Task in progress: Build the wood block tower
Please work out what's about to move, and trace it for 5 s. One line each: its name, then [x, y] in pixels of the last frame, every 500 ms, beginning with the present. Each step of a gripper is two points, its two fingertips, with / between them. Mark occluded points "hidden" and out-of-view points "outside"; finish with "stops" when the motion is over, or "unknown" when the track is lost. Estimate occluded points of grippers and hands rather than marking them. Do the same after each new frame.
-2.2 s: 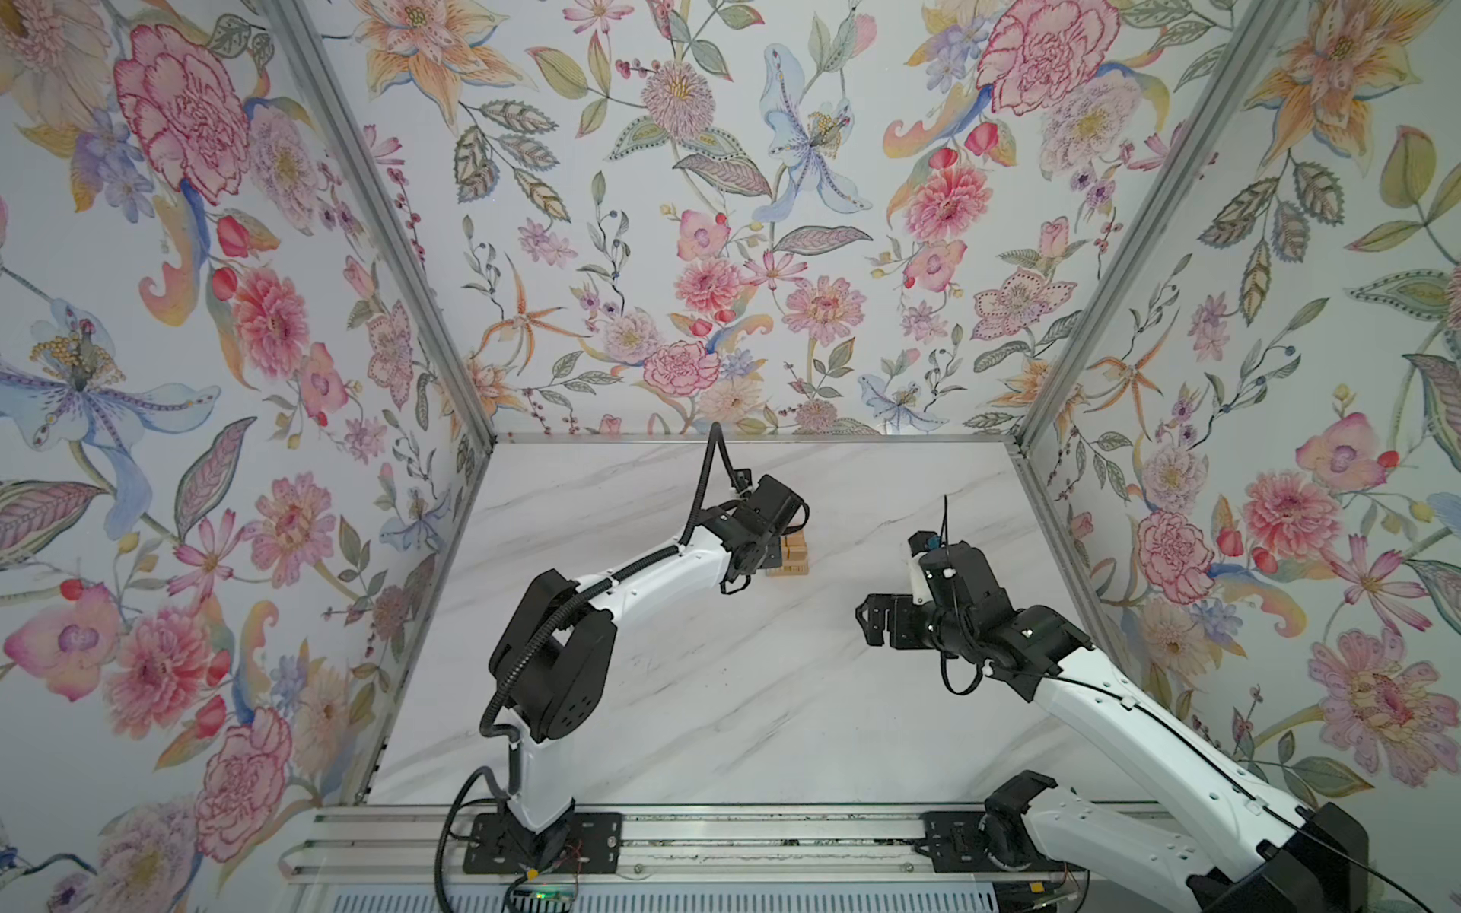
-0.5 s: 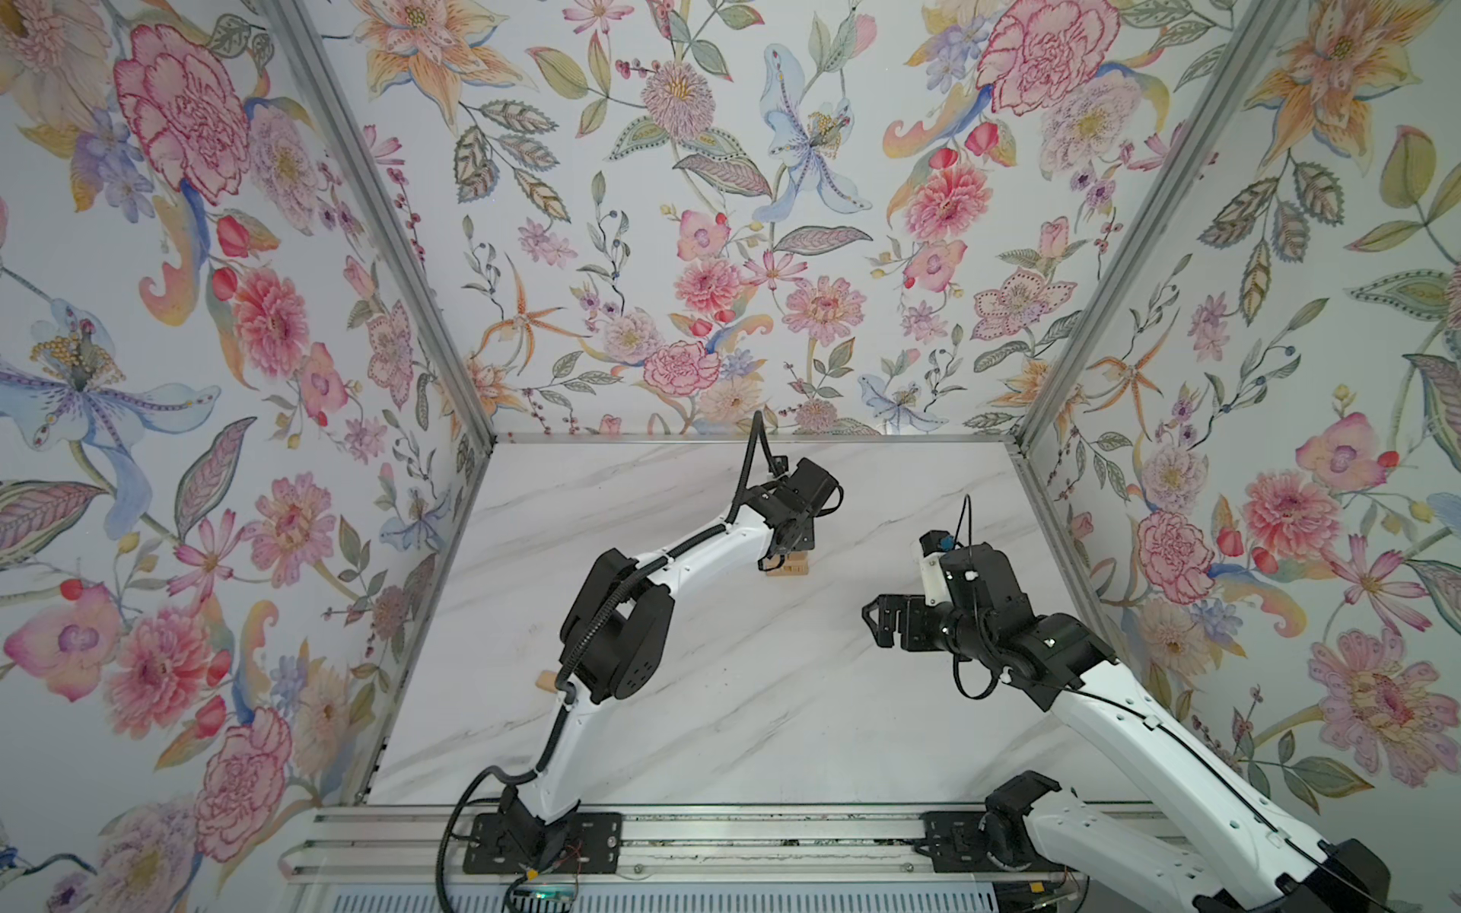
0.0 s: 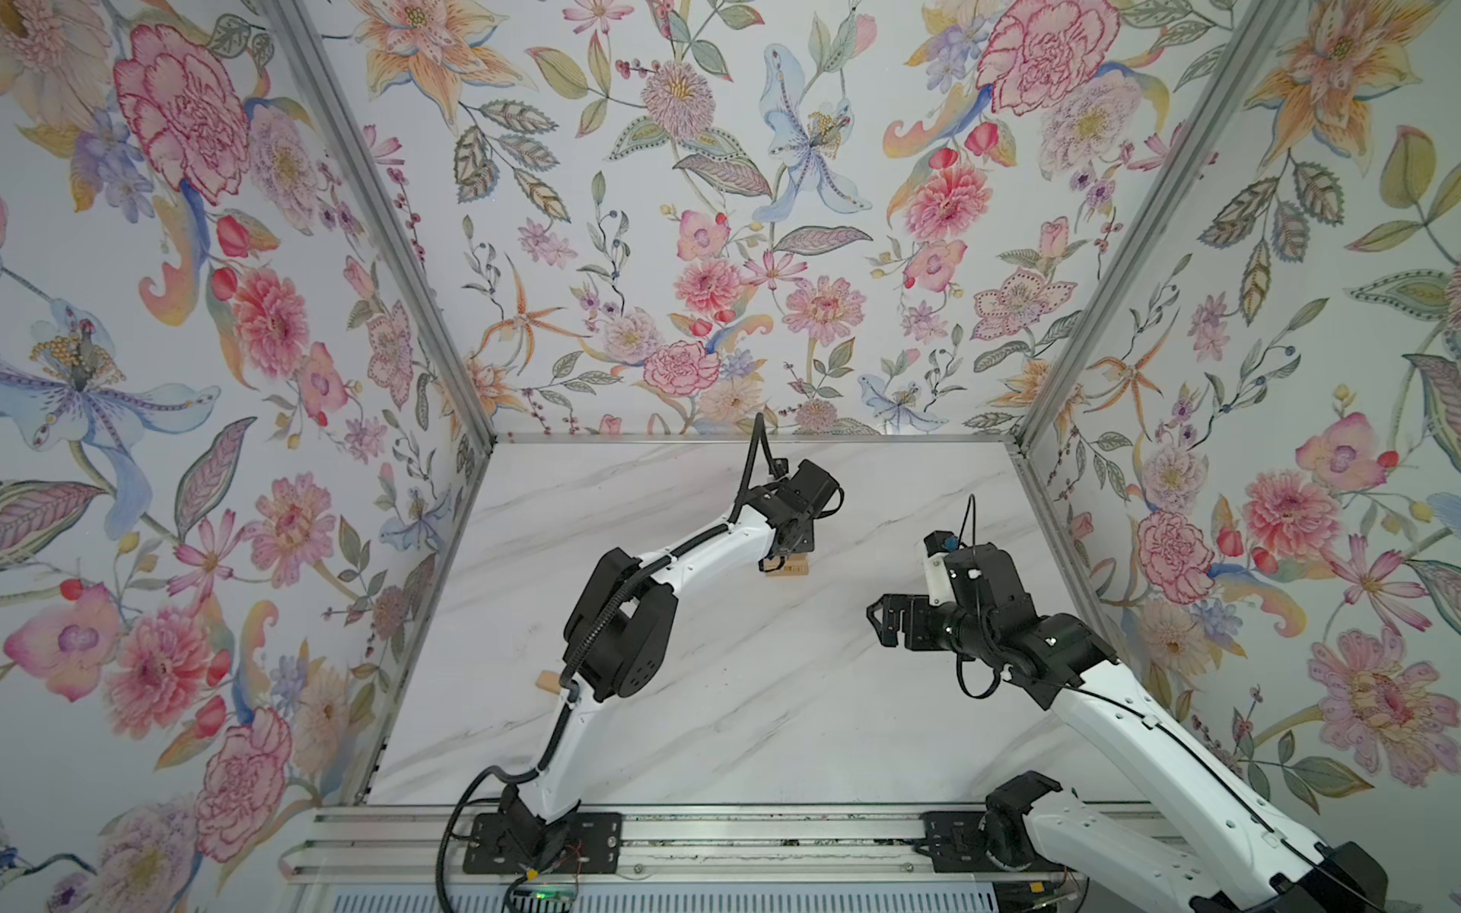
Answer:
robot's left gripper: [774, 533]/[789, 533] [774, 534]/[788, 533] [774, 535]/[788, 535] [770, 535]/[791, 535] [766, 531]/[794, 531] [717, 532]/[765, 528] [596, 643]/[645, 617] [545, 702]/[585, 662] [538, 707]/[575, 667] [541, 700]/[573, 669] [563, 668]/[578, 656]
robot's right gripper: [869, 612]/[924, 614] [871, 611]/[926, 613] [871, 611]/[926, 613] [872, 613]/[927, 616] [873, 612]/[928, 615] [872, 612]/[927, 614] [832, 619]/[884, 615] [822, 616]/[874, 610] [834, 612]/[885, 609] stops

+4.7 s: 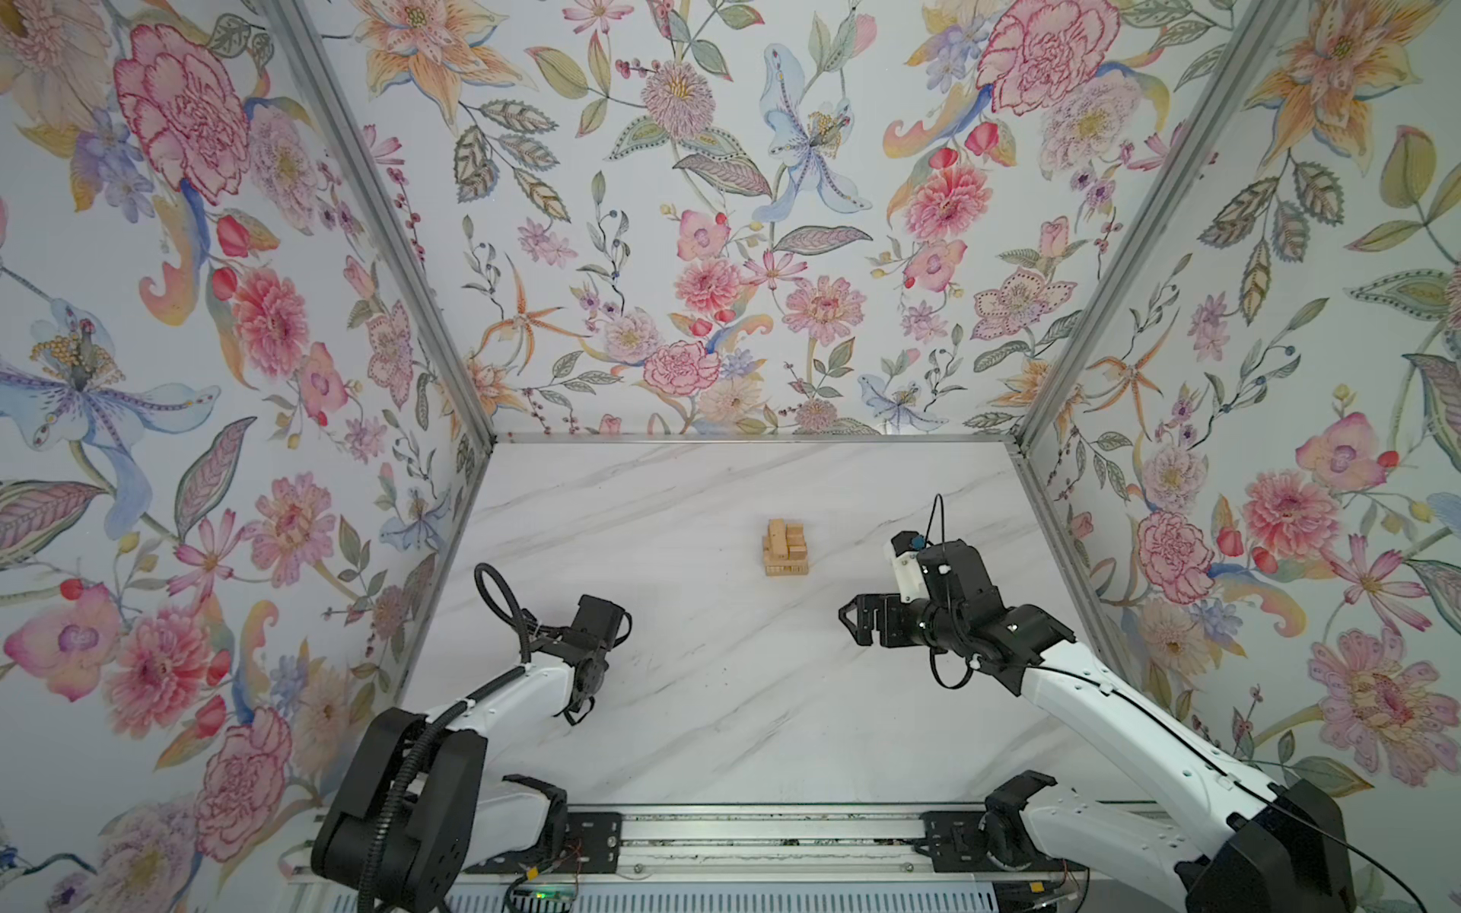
robot's left gripper: [547, 689]/[575, 663] [578, 662]/[593, 651] [671, 640]/[686, 634] [743, 652]/[758, 649] [760, 647]/[792, 642] [737, 617]/[784, 611] [648, 627]/[699, 623] [625, 663]/[675, 658] stops
robot's right gripper: [840, 615]/[891, 612] [844, 617]/[895, 615] [851, 617]/[902, 617] [860, 627]/[912, 627] [866, 637]/[919, 638] [868, 640]/[923, 642] [827, 650]/[870, 647] [773, 655]/[807, 651] [756, 653]/[784, 649] stops

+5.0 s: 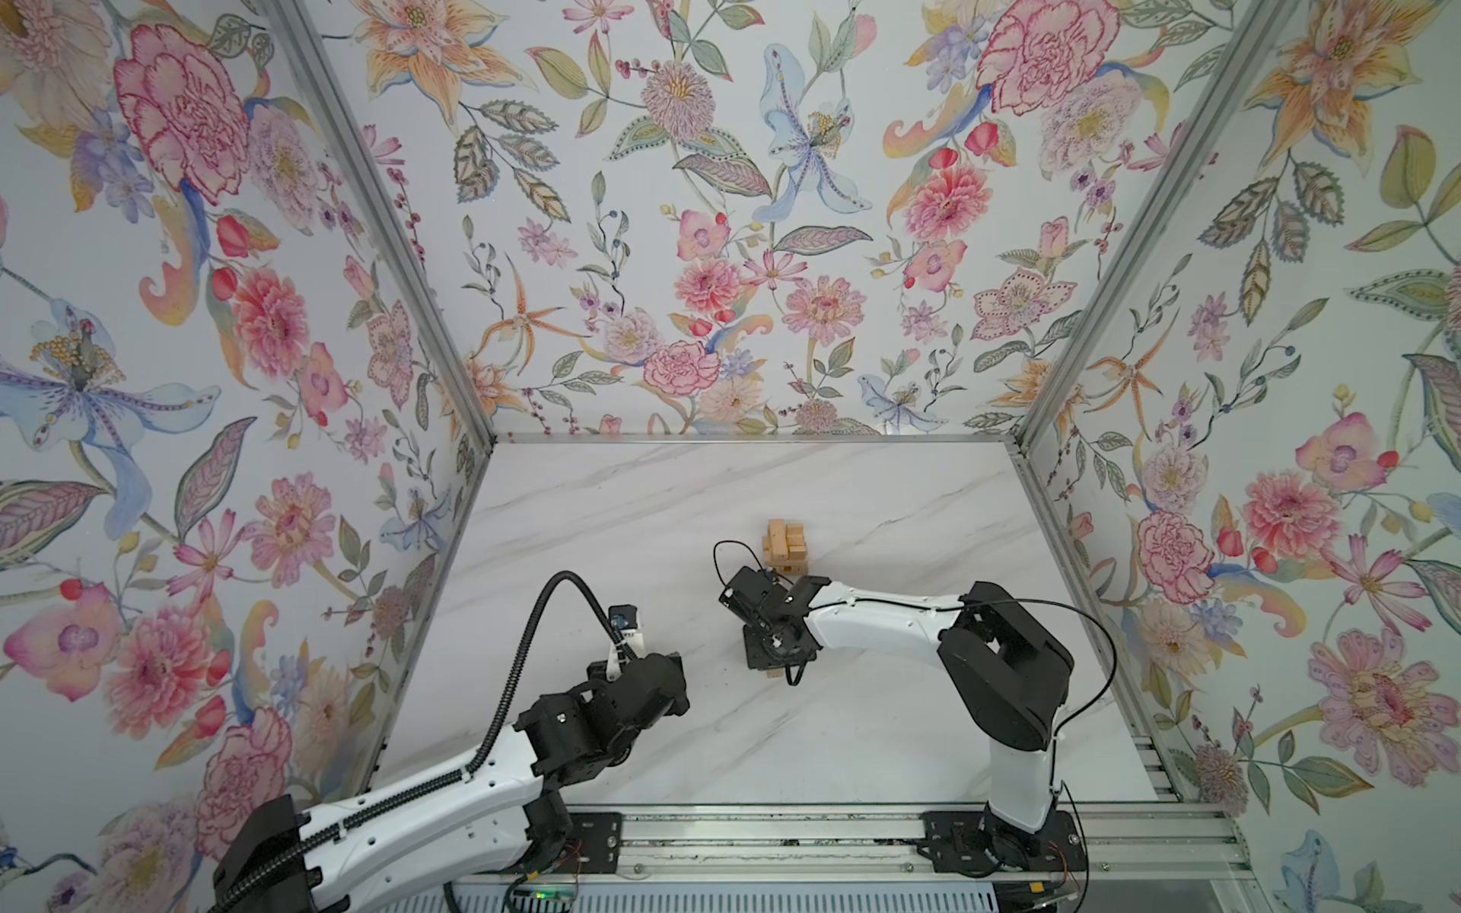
wooden block: [772, 653] [772, 653] [777, 637] [802, 602] [823, 563] [820, 543] [809, 530] [802, 532] stops
robot's left gripper: [626, 661]/[678, 657] [621, 659]/[684, 656] [623, 653]/[686, 652] [632, 633]/[696, 633] [663, 597]/[727, 603] [679, 573]/[742, 582] stops
robot's right gripper: [763, 655]/[778, 653] [764, 654]/[778, 652] [766, 638]/[780, 636] [793, 594]/[807, 594] [819, 559]/[833, 560] [804, 540]/[817, 540] [798, 537]/[810, 537] stops

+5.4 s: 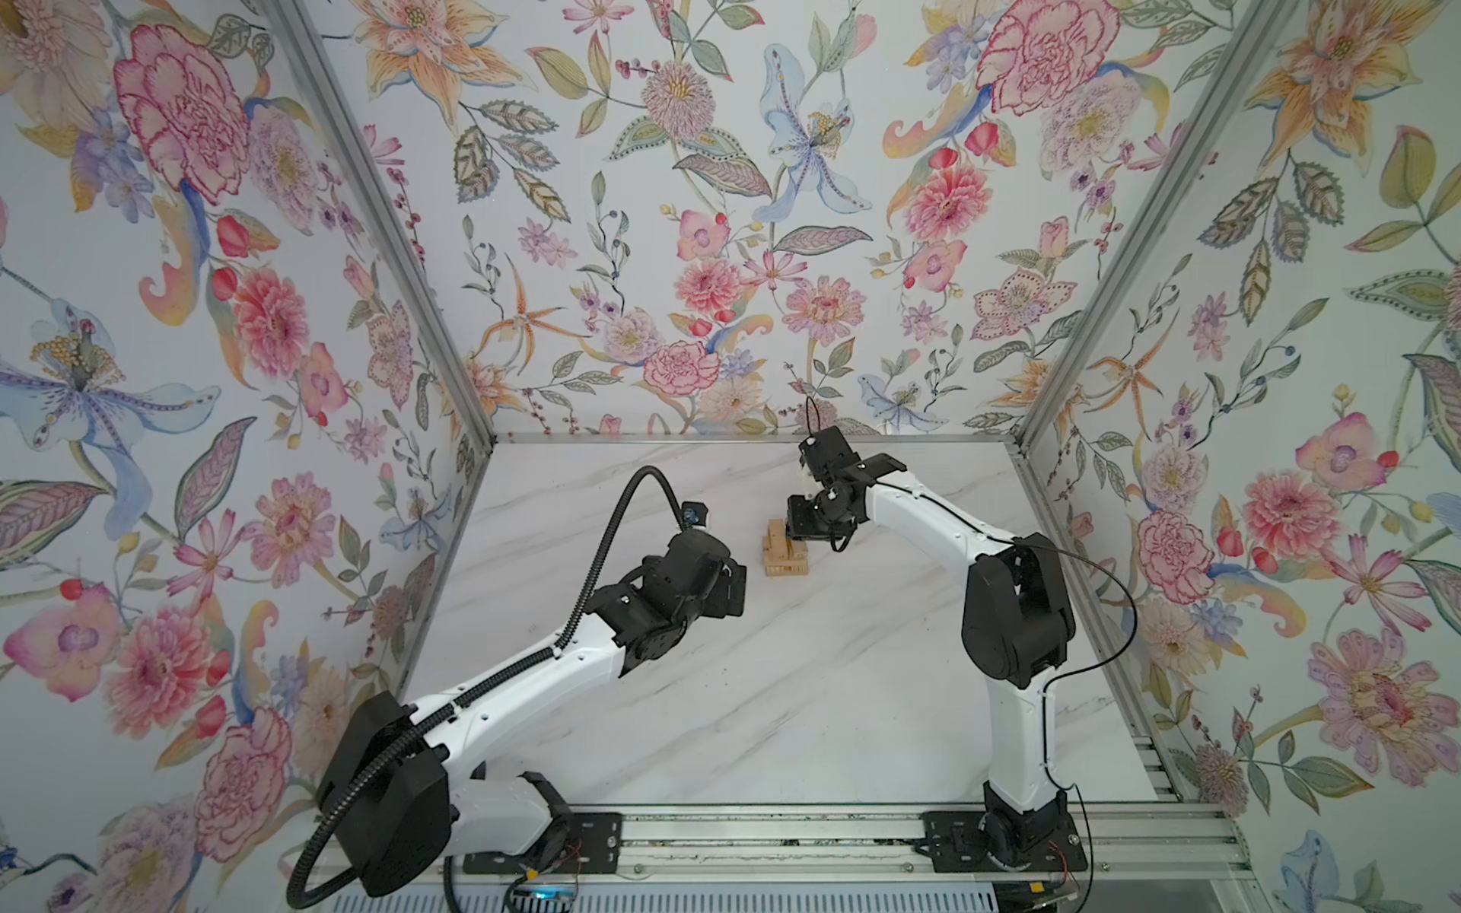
robot's left gripper: [676, 566]/[738, 572] [673, 561]/[735, 567] [671, 562]/[733, 567] [651, 552]/[715, 558] [575, 566]/[645, 565] [551, 574]/[620, 567] [503, 569]/[567, 552] [506, 576]/[568, 563] [512, 565]/[574, 556] stops
robot's right gripper: [787, 532]/[807, 533] [783, 531]/[803, 533] [783, 530]/[803, 531] [796, 507]/[849, 511] [892, 577]/[952, 584] [920, 584]/[980, 591] [945, 571]/[1005, 580] [949, 562]/[1007, 571] [930, 563]/[986, 564] stops

